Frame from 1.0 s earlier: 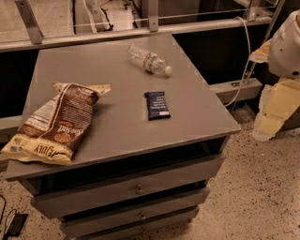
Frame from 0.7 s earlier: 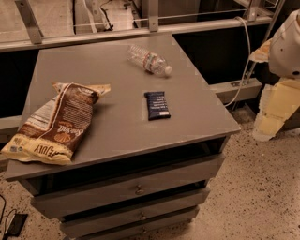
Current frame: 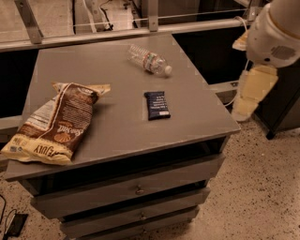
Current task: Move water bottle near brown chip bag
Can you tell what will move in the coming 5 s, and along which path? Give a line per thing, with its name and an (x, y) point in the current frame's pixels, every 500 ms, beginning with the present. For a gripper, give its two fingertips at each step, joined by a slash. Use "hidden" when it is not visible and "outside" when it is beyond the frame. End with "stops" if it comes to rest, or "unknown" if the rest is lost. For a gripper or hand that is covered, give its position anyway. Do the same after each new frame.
clear plastic water bottle: (149, 60) (149, 60) (149, 60) (149, 60) (149, 60) (150, 60) (151, 57) (147, 53) (133, 50) (118, 56) (108, 67)
robot gripper with yellow fingers: (240, 118)/(234, 46) (203, 90)/(203, 32) (177, 72)/(181, 26) (162, 71)/(168, 31) (147, 69)/(155, 35) (150, 72)/(156, 54) (153, 70)/(158, 54) (151, 67)/(156, 50) (139, 64)/(143, 47) (125, 69)/(129, 52) (116, 80)/(120, 62)

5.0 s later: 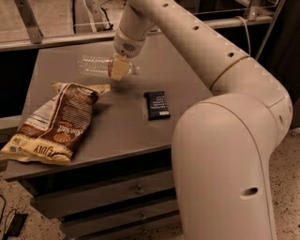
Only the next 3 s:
clear plastic water bottle: (108, 67) (107, 76) (107, 79) (106, 81) stops
robot gripper with yellow fingers: (116, 80)/(120, 62) (115, 89)/(118, 70) (115, 92)/(118, 73) (114, 97)/(118, 67) (113, 103)/(119, 61) (118, 99)/(124, 54) (130, 90)/(135, 41)

